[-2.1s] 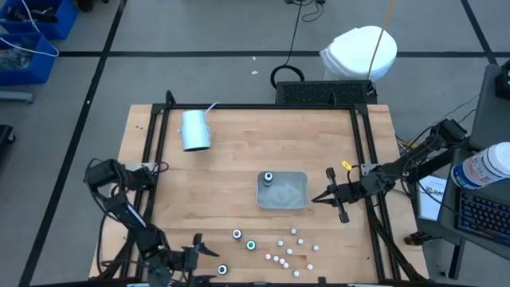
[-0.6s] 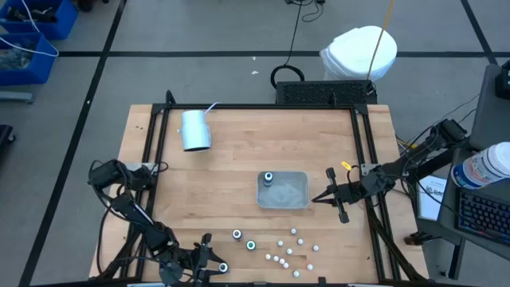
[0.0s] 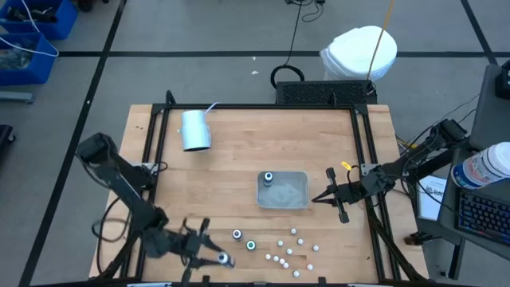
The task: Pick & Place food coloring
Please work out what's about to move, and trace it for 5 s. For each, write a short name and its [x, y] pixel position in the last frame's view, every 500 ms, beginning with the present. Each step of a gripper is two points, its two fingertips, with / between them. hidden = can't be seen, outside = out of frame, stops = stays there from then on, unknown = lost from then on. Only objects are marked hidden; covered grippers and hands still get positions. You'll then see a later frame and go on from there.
dark food coloring bottle: [226, 260] [250, 204] [267, 189] [273, 192] [269, 194] [268, 194] [268, 194] [267, 193] [267, 191] [270, 191] [268, 196]
robot's left gripper: [228, 253]/[225, 262] [252, 197]/[252, 205] [269, 184]/[271, 191] [273, 185]/[277, 191] [268, 187]/[272, 192] [267, 187]/[271, 193] [266, 187]/[269, 193] [263, 185]/[267, 191] [267, 186]/[270, 192] [269, 188]/[272, 193] [267, 191]/[271, 197]

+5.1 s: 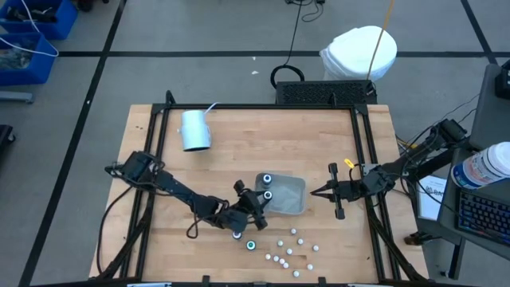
robot's left gripper: [267, 191]/[271, 197] [263, 190]/[267, 196] [262, 190]/[267, 197] [264, 191]/[270, 202] [246, 181]/[253, 193] [229, 194]/[229, 194] [227, 200]/[227, 200] [226, 186]/[226, 187] stops
robot's right gripper: [310, 193]/[310, 193] [310, 193]/[310, 193] [310, 193]/[310, 193] [310, 193]/[310, 193] [310, 193]/[310, 193] [310, 193]/[310, 193] [307, 202]/[307, 202] [285, 208]/[285, 208] [259, 242]/[258, 240] [255, 254]/[248, 242] [252, 252]/[245, 237]

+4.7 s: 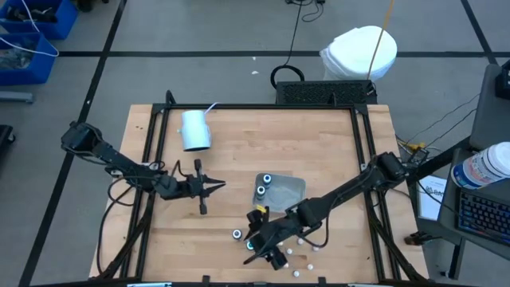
green food coloring bottle: [251, 246] [251, 246] [251, 246] [251, 246] [251, 246] [251, 246] [251, 245] [258, 232] [272, 205] [276, 195] [278, 188]
robot's right gripper: [253, 257]/[245, 241] [253, 252]/[245, 237] [251, 254]/[244, 239] [251, 255]/[245, 241] [252, 252]/[247, 241] [252, 252]/[247, 241] [249, 248]/[247, 240] [257, 242]/[254, 235] [271, 203]/[271, 196] [273, 194]/[274, 188] [275, 180]/[277, 175]

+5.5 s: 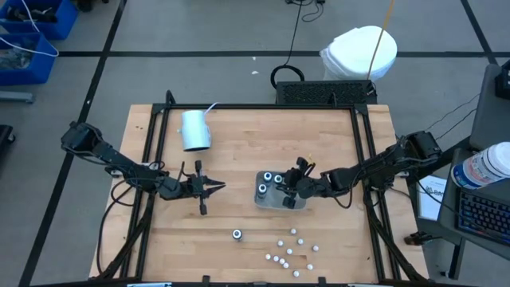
robot's left gripper: [226, 184]/[227, 186] [226, 184]/[227, 186] [226, 184]/[227, 186] [226, 184]/[227, 186] [226, 182]/[226, 184] [226, 187]/[226, 189] [229, 203]/[229, 205] [231, 219]/[230, 228] [239, 230]/[235, 253] [242, 224]/[240, 247] [240, 224]/[239, 246]
robot's right gripper: [275, 180]/[277, 175] [275, 180]/[277, 174] [275, 180]/[278, 174] [272, 183]/[276, 172] [285, 200]/[285, 190] [303, 190]/[303, 190] [309, 186]/[309, 186] stops

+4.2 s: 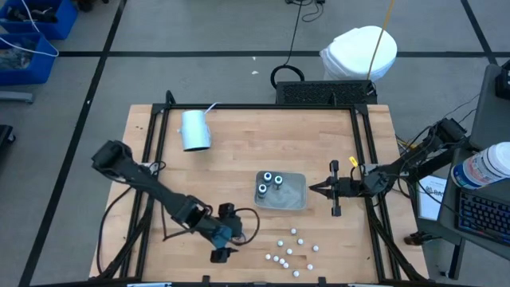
robot's left gripper: [241, 226]/[238, 250] [242, 225]/[239, 248] [238, 220]/[237, 243] [239, 220]/[238, 239] [237, 231]/[236, 238] [254, 228]/[253, 236] [269, 185]/[270, 193] [273, 185]/[274, 191] stops

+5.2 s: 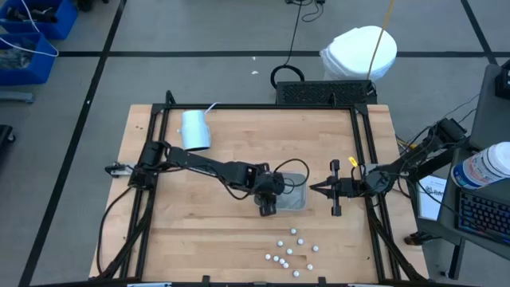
robot's left gripper: [274, 187]/[275, 198] [250, 170]/[251, 190] [212, 195]/[212, 196] [232, 210]/[232, 210] [234, 202]/[234, 204] stops
robot's right gripper: [309, 186]/[309, 186] [309, 187]/[309, 187] [308, 188]/[308, 188] [309, 180]/[309, 180] [311, 191]/[311, 191] [308, 247]/[307, 242] [310, 252]/[312, 240] [314, 256]/[317, 245] [316, 250]/[319, 240] [316, 249]/[318, 240] [318, 250]/[319, 248]

